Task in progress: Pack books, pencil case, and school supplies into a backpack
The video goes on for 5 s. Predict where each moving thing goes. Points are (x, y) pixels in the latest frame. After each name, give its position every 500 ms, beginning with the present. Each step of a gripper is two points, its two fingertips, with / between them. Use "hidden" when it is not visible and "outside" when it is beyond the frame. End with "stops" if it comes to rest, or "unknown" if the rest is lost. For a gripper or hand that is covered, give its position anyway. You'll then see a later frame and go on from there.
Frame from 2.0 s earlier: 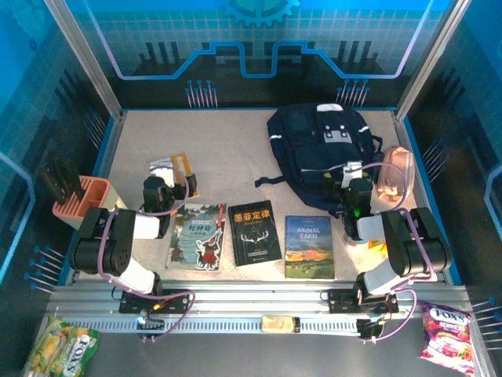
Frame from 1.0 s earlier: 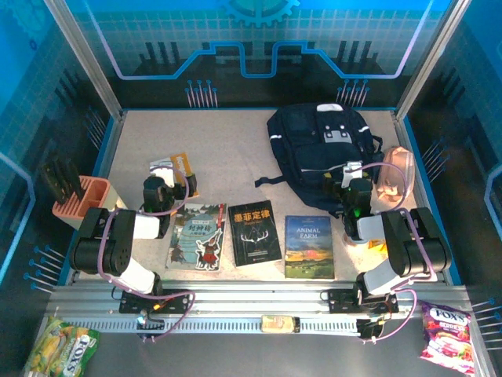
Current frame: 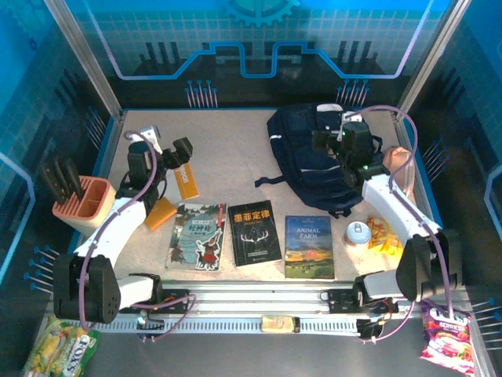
navy blue backpack: (322, 156) (320, 156) (310, 152) (304, 150) (304, 149) (304, 148) (300, 146) (276, 146) (269, 147) stops
left gripper: (189, 144)/(177, 162) (201, 154)/(187, 170) (226, 164)/(210, 182) (247, 168)/(235, 184) (260, 168)/(256, 178) (270, 165)/(272, 170) (261, 151)/(265, 157) (230, 146)/(233, 151) (221, 147)/(225, 152) (220, 148)/(224, 153) (219, 142)/(223, 147)
right gripper: (313, 139)/(328, 148) (299, 151)/(314, 158) (280, 154)/(294, 159) (279, 153)/(294, 159) (294, 155)/(309, 164) (309, 156)/(324, 169) (326, 152)/(340, 172) (314, 160)/(327, 180) (304, 160)/(314, 176) (303, 159)/(310, 170) (305, 160)/(310, 167)

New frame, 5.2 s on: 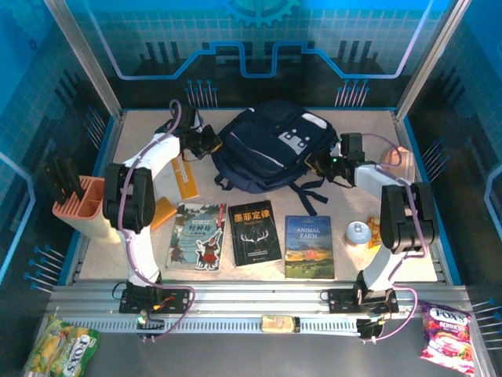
left gripper: (219, 139)/(222, 144) (232, 131)/(219, 141) (265, 163)/(238, 163) (264, 164)/(245, 166) (262, 166)/(253, 168) (261, 164)/(259, 167) (260, 152)/(257, 155) (256, 140)/(254, 144) (256, 138)/(254, 143) (256, 137)/(253, 141) (258, 134)/(256, 139)
right gripper: (306, 161)/(310, 166) (295, 163)/(300, 170) (290, 160)/(296, 167) (290, 161)/(296, 168) (290, 161)/(296, 168) (292, 160)/(300, 168) (300, 160)/(317, 167) (296, 166)/(310, 168) (293, 162)/(306, 169) (291, 158)/(302, 170) (278, 167)/(290, 182)

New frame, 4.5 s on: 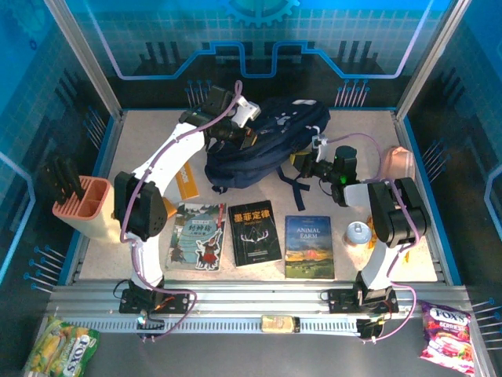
left gripper: (256, 137)/(253, 141) (258, 134)/(256, 139) (264, 135)/(263, 140) (268, 135)/(266, 140) (269, 134)/(267, 139) (269, 136)/(264, 140) (264, 144)/(255, 147) (258, 167)/(245, 172) (268, 180)/(258, 182) (265, 179)/(262, 181) (262, 180)/(259, 182)
right gripper: (291, 158)/(302, 170) (278, 167)/(290, 182) (259, 178)/(272, 193) (269, 177)/(285, 175) (282, 160)/(293, 172) (278, 156)/(286, 168) (272, 157)/(277, 164) stops

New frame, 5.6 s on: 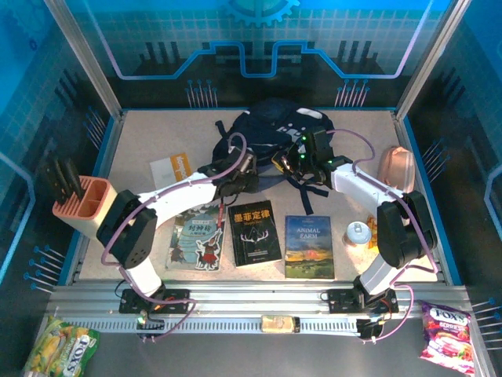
navy blue backpack: (271, 145) (272, 145) (272, 145) (277, 147) (285, 148) (290, 148) (289, 148) (288, 147) (288, 146) (291, 148) (293, 149)
left gripper: (257, 181)/(255, 183) (253, 179)/(251, 182) (249, 177)/(247, 181) (239, 176)/(238, 179) (258, 173)/(256, 177) (275, 178)/(273, 182) (273, 184)/(270, 187) (261, 180)/(258, 183) (252, 176)/(250, 179) (261, 177)/(258, 180) (269, 178)/(267, 181)
right gripper: (273, 159)/(277, 165) (274, 159)/(278, 165) (275, 159)/(279, 166) (291, 159)/(295, 165) (298, 162)/(313, 183) (293, 171)/(308, 198) (291, 179)/(301, 198) (298, 176)/(304, 188) (304, 172)/(309, 182) (298, 175)/(306, 194) (292, 178)/(304, 205)

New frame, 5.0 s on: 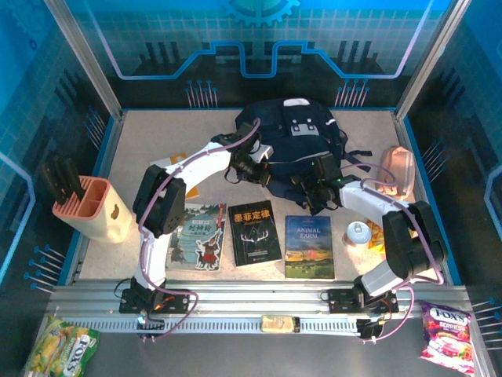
navy blue backpack: (293, 149) (292, 149) (292, 147) (286, 144) (279, 143) stops
left gripper: (269, 177)/(267, 181) (265, 177)/(263, 181) (254, 167)/(252, 170) (244, 153)/(240, 156) (229, 148)/(218, 155) (229, 164)/(213, 175) (235, 187)/(217, 202) (239, 208)/(224, 224) (241, 217)/(230, 232) (244, 219)/(233, 232) (247, 216)/(241, 225)
right gripper: (292, 178)/(304, 205) (294, 181)/(303, 201) (298, 182)/(305, 195) (288, 177)/(297, 192) (268, 172)/(288, 191) (261, 185)/(279, 196) (259, 205)/(271, 204) (260, 217)/(270, 212) (261, 219)/(271, 214) (261, 218)/(271, 213) (265, 215)/(274, 211)

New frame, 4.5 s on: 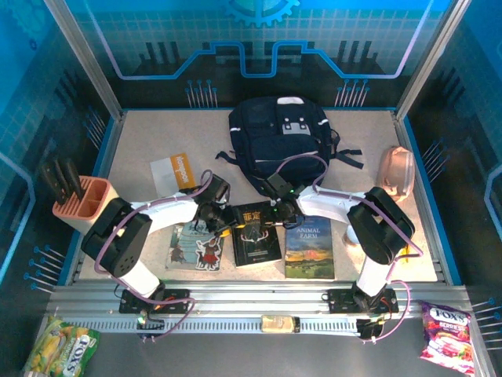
black book with antlers on the cover: (255, 233) (260, 229) (247, 214) (234, 199) (232, 165) (234, 141) (235, 140) (237, 142) (278, 144) (312, 148) (326, 157)
left gripper: (244, 219)/(234, 232) (247, 216)/(242, 225) (234, 203)/(230, 211) (221, 191)/(219, 198) (219, 162)/(217, 171) (220, 143)/(218, 153) (223, 143)/(221, 153) (225, 145)/(222, 155) (251, 145)/(239, 154) (271, 148)/(254, 154) (276, 160)/(260, 159)
right gripper: (261, 218)/(271, 213) (265, 214)/(274, 210) (264, 202)/(275, 203) (263, 190)/(277, 196) (260, 167)/(271, 182) (256, 150)/(264, 171) (252, 146)/(260, 168) (251, 148)/(257, 164) (288, 151)/(293, 162) (320, 155)/(324, 163) (332, 164)/(337, 173)

